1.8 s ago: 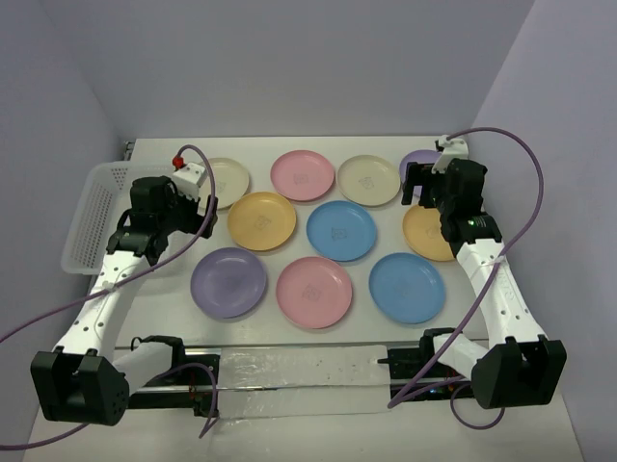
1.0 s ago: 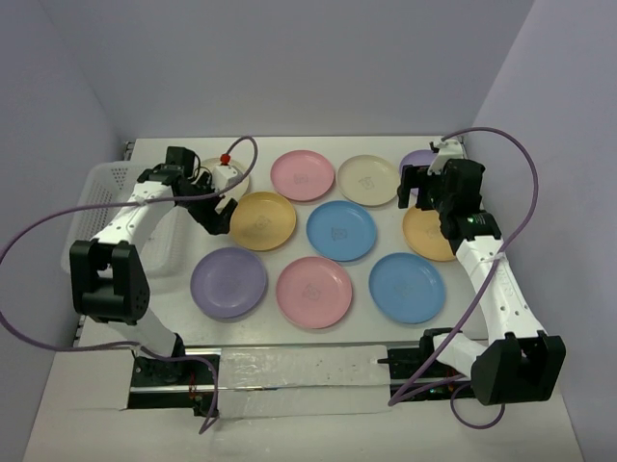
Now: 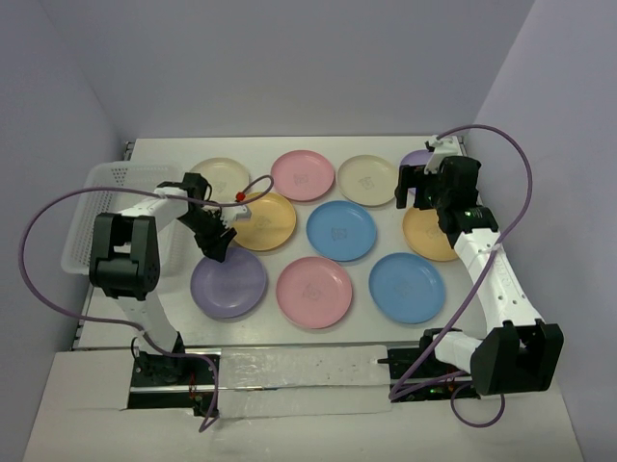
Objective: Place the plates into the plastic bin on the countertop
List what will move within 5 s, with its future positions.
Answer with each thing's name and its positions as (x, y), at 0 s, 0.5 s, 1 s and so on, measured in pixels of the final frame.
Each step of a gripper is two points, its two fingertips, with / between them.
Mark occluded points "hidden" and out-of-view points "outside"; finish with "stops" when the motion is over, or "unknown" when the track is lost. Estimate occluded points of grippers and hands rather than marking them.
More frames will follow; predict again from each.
purple plate: (228, 283) (230, 287) (240, 254) (176, 198) (126, 194) (131, 216) (137, 222) stops
robot's left gripper: (220, 251)/(224, 260) (221, 259)/(222, 259) (226, 217)/(226, 217) (141, 173)/(141, 173) (79, 197)/(79, 197) (87, 207)/(94, 206) (84, 201)/(118, 196) (107, 174)/(142, 174) (117, 171)/(151, 172) (118, 169)/(153, 170) (116, 163)/(150, 165)
robot's right gripper: (396, 191)/(429, 188) (396, 190)/(428, 187) (395, 191)/(427, 188) (395, 189)/(427, 186) (397, 186)/(430, 183) (399, 185)/(431, 181) (407, 181)/(429, 175) (401, 184)/(415, 177) (403, 190)/(415, 182) (410, 191)/(417, 185) (413, 194)/(416, 192)

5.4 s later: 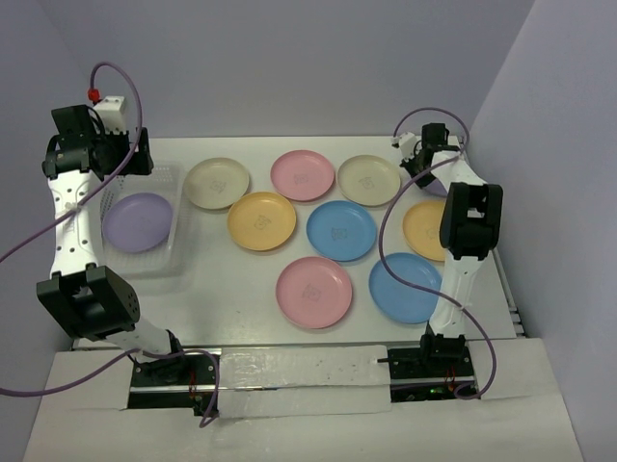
purple plate: (440, 170) (433, 125) (345, 183) (289, 220) (281, 223) (252, 212) (181, 195) (130, 206) (134, 221) stops
robot's left gripper: (118, 163)/(152, 164) (122, 140)/(157, 141) (189, 144)/(218, 155) (242, 188)/(254, 197) (253, 198)/(253, 198) (232, 193)/(232, 193) (119, 184)/(119, 184) (94, 205)/(94, 205) (84, 210)/(112, 203) (178, 177)/(202, 184) (220, 222)/(237, 222)
robot's right gripper: (420, 184)/(420, 184) (395, 147)/(395, 147) (315, 235)/(315, 235) (299, 255)/(299, 255) (292, 261)/(292, 261) (292, 270)/(286, 236) (309, 241)/(316, 205) (326, 225)/(347, 197) (337, 220)/(362, 200) (340, 221)/(365, 207) (363, 211)/(390, 203)

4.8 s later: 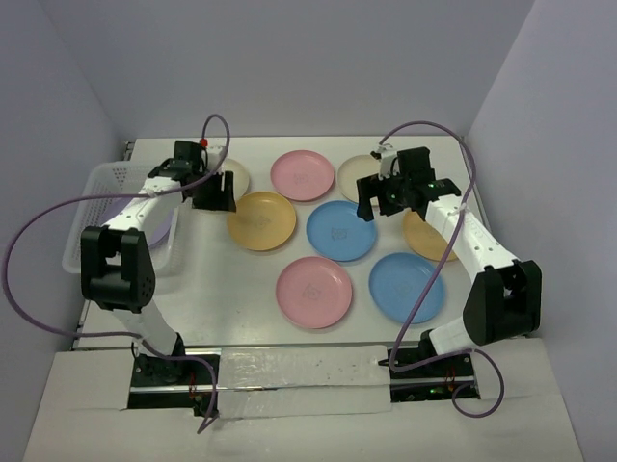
yellow plate: (261, 221) (261, 222) (258, 215) (240, 171) (135, 176) (130, 213) (135, 219) stops
yellow plate: (437, 231) (437, 231) (437, 231) (437, 231) (437, 231) (437, 231) (437, 231) (437, 231) (427, 227) (383, 213) (341, 207)
robot's left gripper: (217, 208)/(236, 209) (217, 227)/(231, 225) (231, 225)/(231, 225) (216, 177)/(216, 177) (85, 194)/(85, 194) (94, 220)/(94, 220) (83, 207)/(112, 198) (79, 177)/(112, 169) (86, 176)/(122, 168) (124, 161)/(157, 160) (233, 170)/(257, 183)
robot's right gripper: (357, 213)/(384, 204) (364, 211)/(391, 204) (380, 204)/(408, 201) (429, 206)/(458, 214) (459, 215)/(488, 226) (463, 221)/(491, 232) (457, 228)/(484, 238) (456, 237)/(472, 242) (455, 232)/(455, 232) (462, 197)/(462, 197) (364, 193)/(364, 193)

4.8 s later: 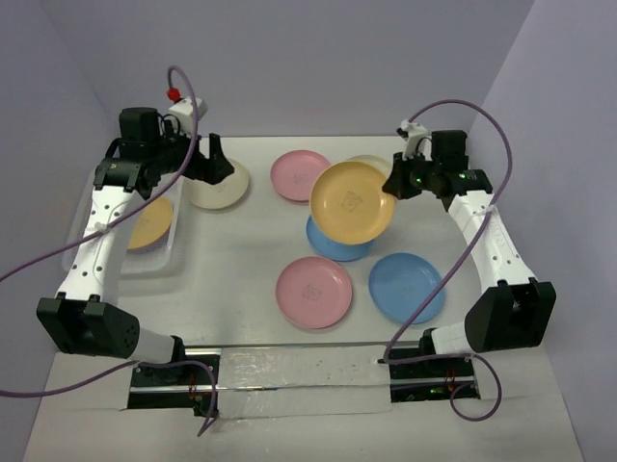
yellow plate: (353, 202) (317, 218) (265, 208) (174, 184) (124, 208) (132, 215) stops
cream plate: (217, 183) (217, 183) hidden (217, 183) (217, 183) (217, 183) (217, 183) (217, 183) (216, 181) (215, 161) (182, 134)
robot's left gripper: (205, 157)/(232, 167) (260, 193)/(278, 206) (269, 202)/(269, 202) (126, 178)/(126, 178) (89, 211)/(91, 211) (87, 180)/(120, 181) (211, 175)/(224, 193) (227, 195)/(237, 210) (231, 200)/(232, 202) (236, 185)/(236, 185) (219, 138)/(219, 138)
robot's right gripper: (386, 187)/(386, 187) (337, 197)/(337, 197) (323, 204)/(336, 196) (325, 199)/(350, 187) (328, 197)/(353, 185) (331, 195)/(356, 184) (349, 187)/(375, 180) (358, 189)/(383, 184) stops

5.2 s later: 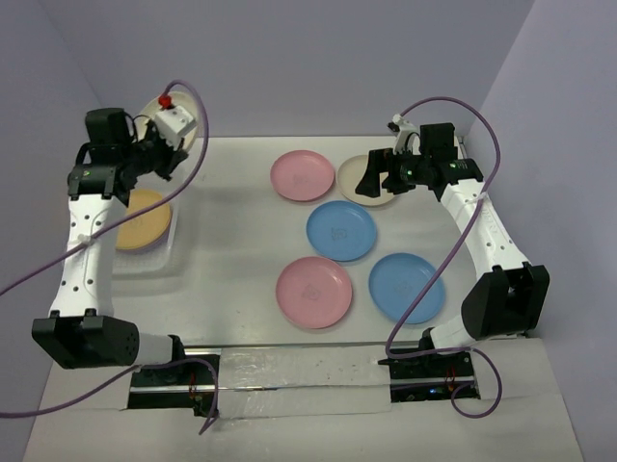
cream plate: (166, 124) (138, 200) (132, 209) (133, 216) stops
cream plate: (368, 180) (368, 180) (368, 180) (368, 180) (368, 180) (371, 179) (392, 172) (360, 161) (304, 182) (286, 198) (228, 188)
robot's left gripper: (188, 153)/(188, 153) (165, 214)/(165, 214) (156, 218)/(157, 219) (130, 179)/(158, 194) (113, 136)/(150, 140) (114, 151)/(150, 150) (121, 154)/(156, 154) (167, 149)/(198, 155) (235, 163)/(255, 175) (250, 184)/(252, 184) (223, 185)/(223, 185)
robot's right gripper: (357, 190)/(381, 185) (356, 192)/(381, 187) (357, 193)/(381, 189) (370, 182)/(398, 184) (389, 190)/(409, 199) (397, 184)/(406, 188) (410, 180)/(410, 180) (418, 148)/(418, 148) (335, 181)/(335, 181) (322, 182)/(322, 181) (307, 187)/(337, 179)

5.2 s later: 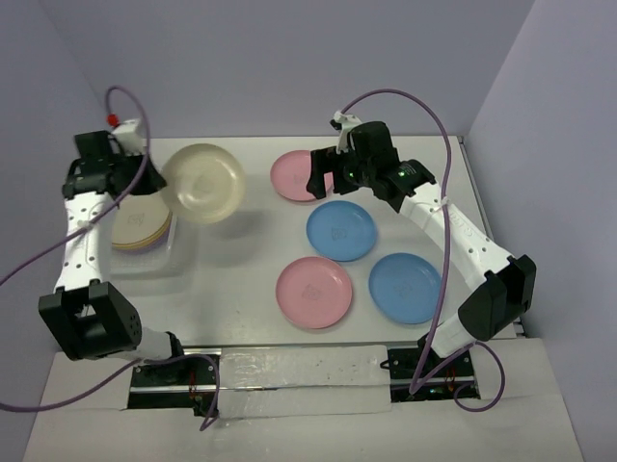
cream plate: (202, 183) (153, 198) (132, 213) stops
pink plate: (313, 293) (313, 293) (313, 293) (313, 293) (313, 293) (313, 293) (313, 292) (300, 291) (268, 264) (183, 218) (124, 200)
pink plate: (303, 175) (303, 175) (303, 175) (303, 175) (303, 175) (303, 175) (304, 176) (309, 170) (312, 155) (312, 153) (312, 159)
robot's left gripper: (169, 182)/(169, 182) (103, 216)/(103, 216) (90, 202)/(121, 196) (236, 229)/(252, 241) (266, 261)/(281, 274) (275, 268)/(288, 280) (279, 270)/(286, 277) (286, 274)/(286, 274) (249, 245)/(249, 245) (105, 177)/(105, 177) (79, 205)/(102, 200)
robot's right gripper: (308, 186)/(338, 178) (316, 193)/(345, 185) (319, 196)/(348, 190) (324, 166)/(350, 169) (326, 167)/(350, 172) (326, 172)/(344, 177) (333, 178)/(335, 179) (337, 181)/(337, 181) (343, 158)/(343, 158) (345, 150)/(345, 150) (335, 164)/(335, 164)

